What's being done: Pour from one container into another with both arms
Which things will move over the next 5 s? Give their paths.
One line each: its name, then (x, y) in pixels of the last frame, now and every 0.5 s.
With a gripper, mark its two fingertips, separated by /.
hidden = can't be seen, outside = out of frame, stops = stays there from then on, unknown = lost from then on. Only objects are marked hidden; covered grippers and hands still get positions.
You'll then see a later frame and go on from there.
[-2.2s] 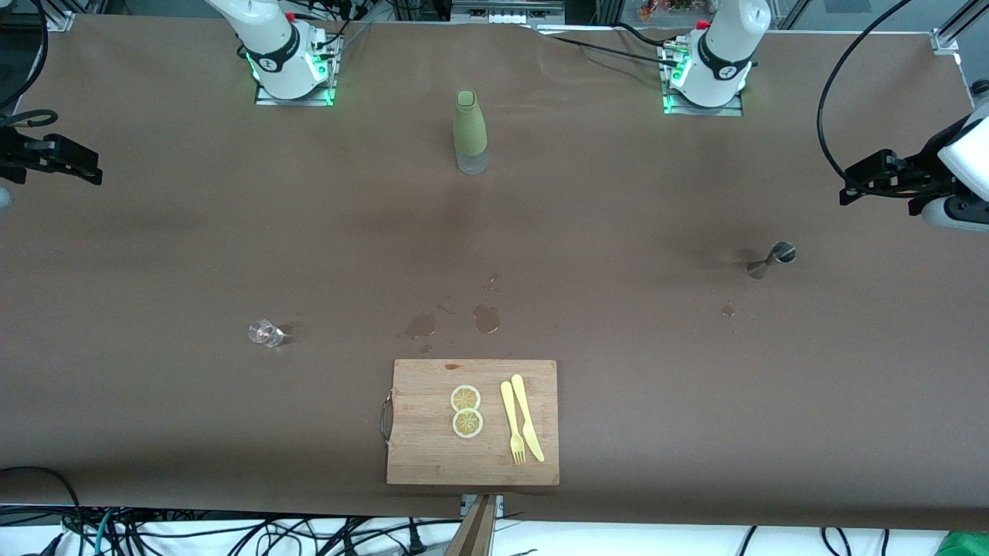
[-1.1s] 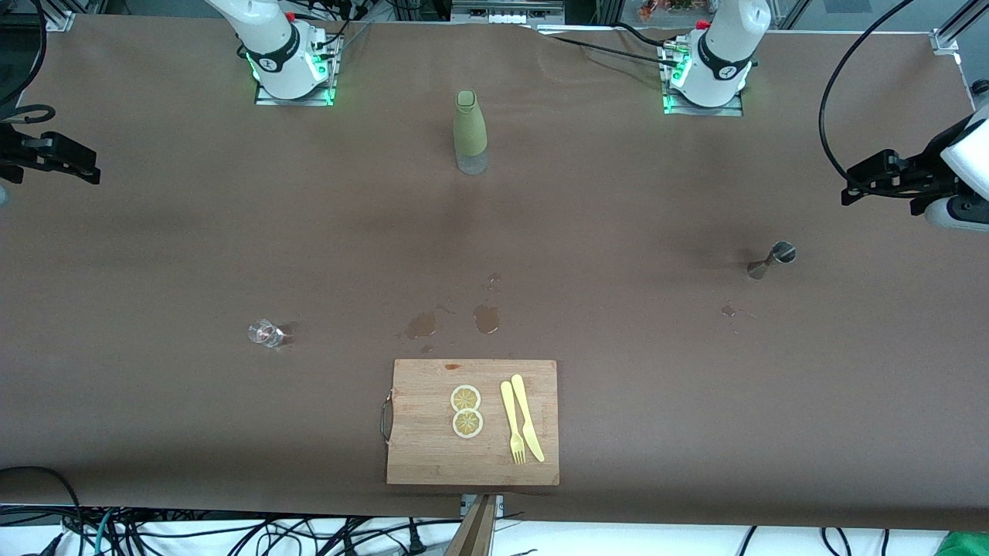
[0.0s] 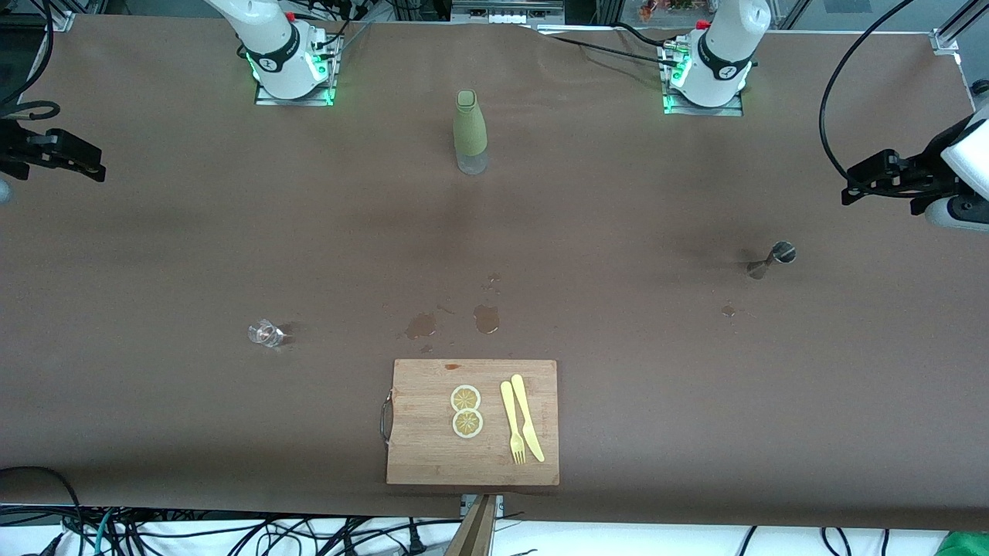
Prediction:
robot's left gripper: (845, 198)/(909, 206) (847, 198)/(911, 206) (847, 197)/(911, 205) (848, 197)/(911, 205) (858, 199)/(921, 207) (887, 220)/(946, 230) (891, 240)/(939, 256) (870, 250)/(896, 277) (842, 254)/(853, 290) (815, 261)/(817, 301) (801, 265)/(800, 305)
robot's right gripper: (28, 173)/(98, 175) (27, 174)/(98, 176) (27, 174)/(97, 176) (26, 174)/(96, 176) (20, 173)/(91, 176) (25, 183)/(92, 188) (46, 198)/(110, 202) (68, 251)/(125, 237) (108, 288)/(152, 261) (128, 298)/(166, 266) (169, 325)/(195, 283)

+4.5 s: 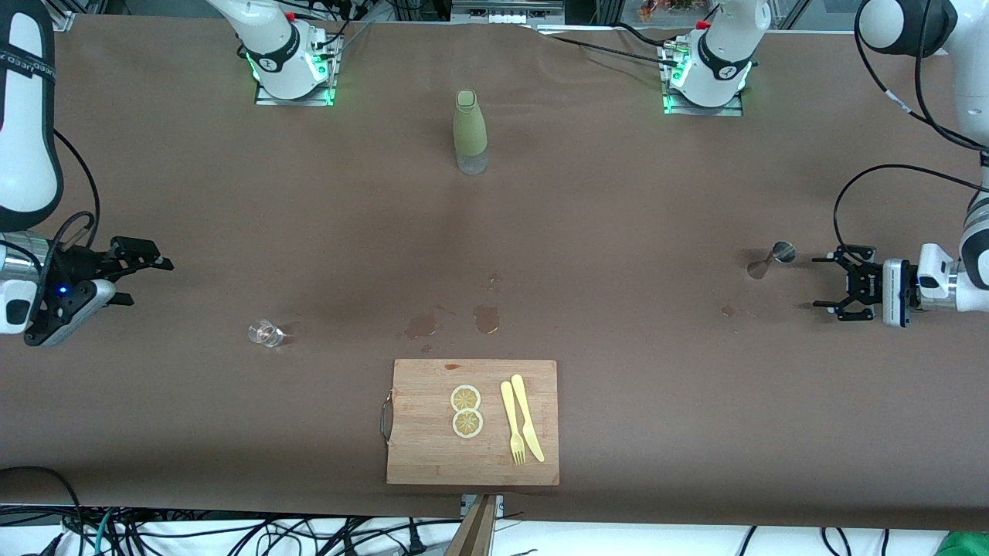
robot's left gripper: (814, 262)/(815, 302) (801, 265)/(799, 304) (787, 249)/(781, 287) (777, 249)/(771, 286) (768, 250)/(762, 281) (765, 251)/(760, 277) (768, 250)/(763, 277) (766, 252)/(762, 273) (764, 257)/(762, 268) (763, 257)/(762, 265) (755, 263)/(754, 271)
robot's right gripper: (131, 299)/(168, 267) (173, 326)/(197, 284) (214, 339)/(226, 295) (227, 347)/(239, 305) (240, 346)/(251, 304) (232, 357)/(244, 316) (240, 357)/(251, 316) (256, 351)/(264, 310) (264, 350)/(271, 309) (277, 348)/(283, 308) (283, 347)/(288, 308)

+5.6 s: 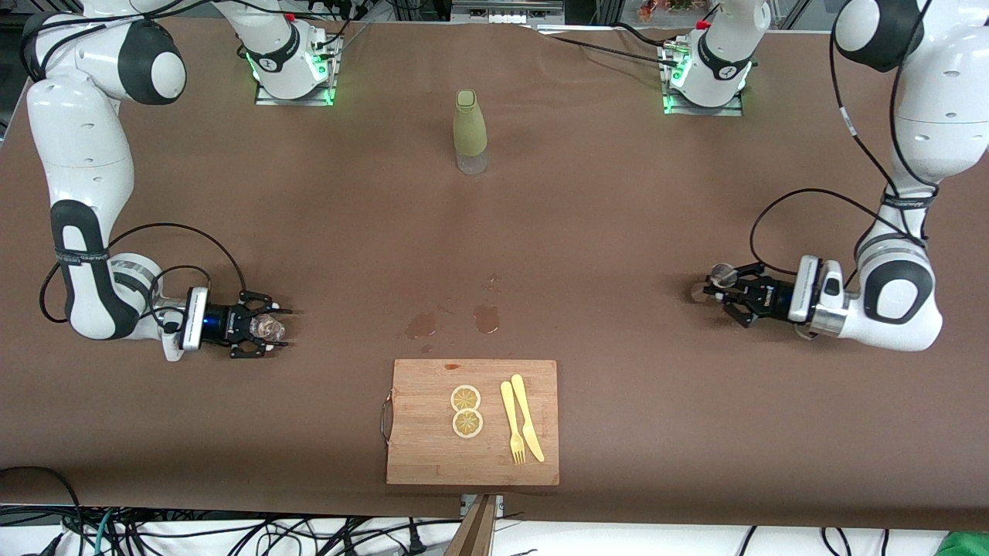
small clear glass: (267, 329) (268, 326) (271, 328) (282, 339) (293, 353) (308, 357) (329, 345) (339, 338) (342, 332) (350, 326) (355, 320)
metal jigger: (714, 283) (628, 294) (535, 297) (474, 287) (425, 283) (405, 295) (395, 298) stops
robot's left gripper: (704, 281)/(701, 290) (614, 294)/(611, 304) (536, 292)/(535, 303) (477, 283)/(477, 293) (432, 279)/(434, 288) (413, 288)/(416, 298) (404, 291)/(407, 300) stops
robot's right gripper: (288, 342)/(291, 313) (291, 339)/(293, 319) (298, 336)/(300, 324) (310, 347)/(312, 336) (319, 360)/(320, 350) (338, 361)/(338, 351) (355, 346)/(355, 336) (363, 338)/(362, 328) (365, 328)/(364, 318) (370, 323)/(369, 313) (370, 317)/(368, 307)

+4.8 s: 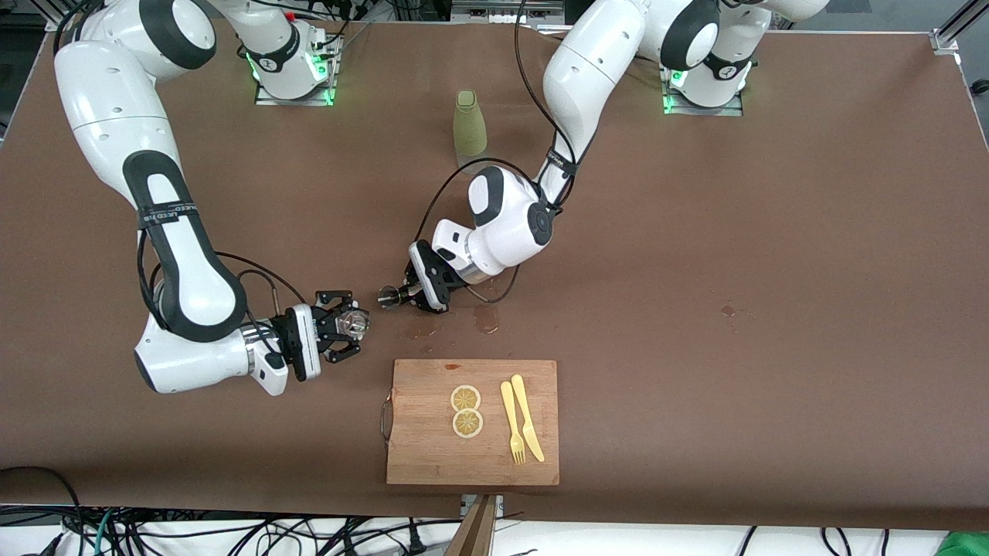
small clear glass: (354, 323) (355, 317) (359, 314) (364, 312) (368, 309) (373, 306) (379, 303) (380, 301) (370, 300) (358, 302) (340, 308)
metal jigger: (391, 298) (392, 300) (394, 301) (395, 302) (396, 303) (396, 304) (397, 305) (397, 306) (396, 308) (395, 311) (408, 331)
robot's left gripper: (400, 292)/(404, 300) (401, 294)/(405, 302) (402, 296)/(406, 305) (403, 296)/(406, 305) (403, 298)/(407, 307) (404, 299)/(407, 307) (404, 299)/(408, 308) (405, 301)/(409, 310) (405, 302)/(409, 311) (401, 303)/(405, 312) (415, 327)/(419, 337)
robot's right gripper: (373, 321)/(371, 311) (372, 314)/(370, 304) (375, 310)/(373, 300) (376, 308)/(375, 299) (378, 306)/(377, 296) (377, 306)/(376, 296) (383, 300)/(382, 290) (380, 292)/(378, 283) (380, 292)/(378, 282) (375, 295)/(373, 285) (361, 304)/(358, 294)

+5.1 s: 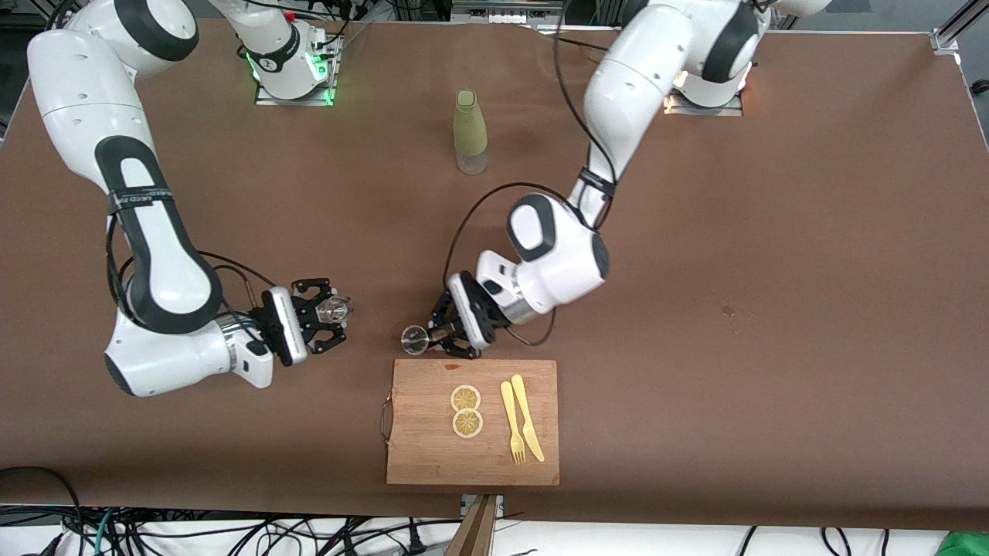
small clear glass: (334, 310) (301, 314) (271, 293) (254, 281) (258, 281) (263, 281) stops
metal jigger: (416, 340) (498, 356) (595, 322) (689, 287) (729, 277) (768, 266) (789, 261) stops
robot's left gripper: (422, 336)/(426, 346) (496, 351)/(496, 363) (587, 317)/(584, 328) (681, 282)/(676, 291) (727, 273)/(723, 280) (768, 263)/(764, 271) (781, 259)/(778, 266) (780, 261)/(777, 269) (796, 263)/(786, 288) (868, 288)/(861, 325) (931, 292)/(928, 335)
robot's right gripper: (356, 308)/(352, 297) (325, 315)/(322, 305) (298, 295)/(295, 286) (280, 288)/(279, 278) (283, 291)/(284, 280) (289, 292)/(290, 282) (289, 298)/(292, 284) (285, 305)/(291, 281) (261, 313)/(271, 276) (212, 324)/(226, 284) (138, 327)/(158, 282)

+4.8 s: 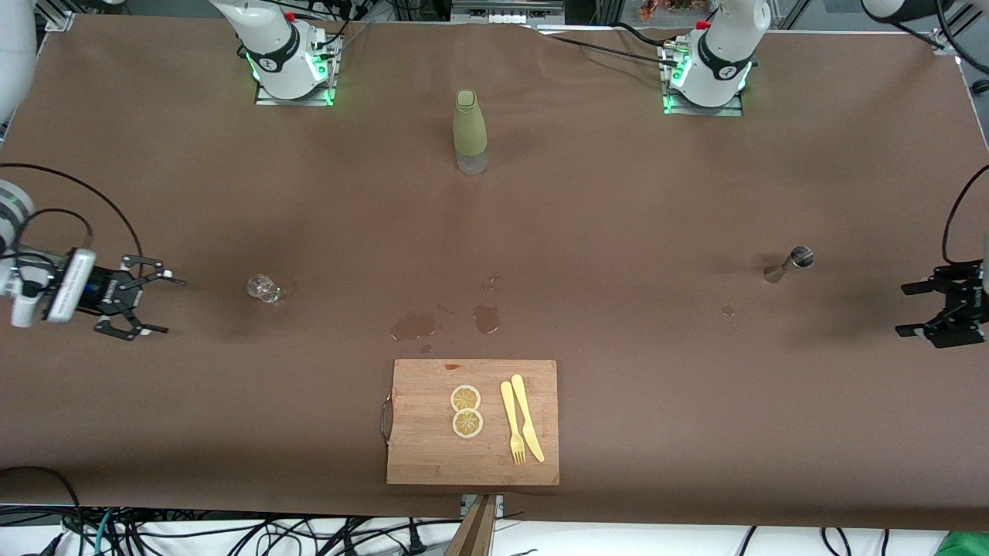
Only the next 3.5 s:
robot's left gripper: (906, 294)/(902, 332) (946, 261)/(953, 316) (920, 222)/(968, 274) (861, 197)/(921, 228) (847, 193)/(909, 213) (847, 192)/(909, 211) (844, 194)/(906, 206) (831, 188)/(893, 194)
robot's right gripper: (166, 329)/(182, 285) (104, 313)/(130, 271) (88, 273)/(130, 248) (71, 208)/(124, 201) (52, 187)/(112, 183) (10, 183)/(78, 181) (32, 183)/(101, 183) (16, 180)/(85, 184)

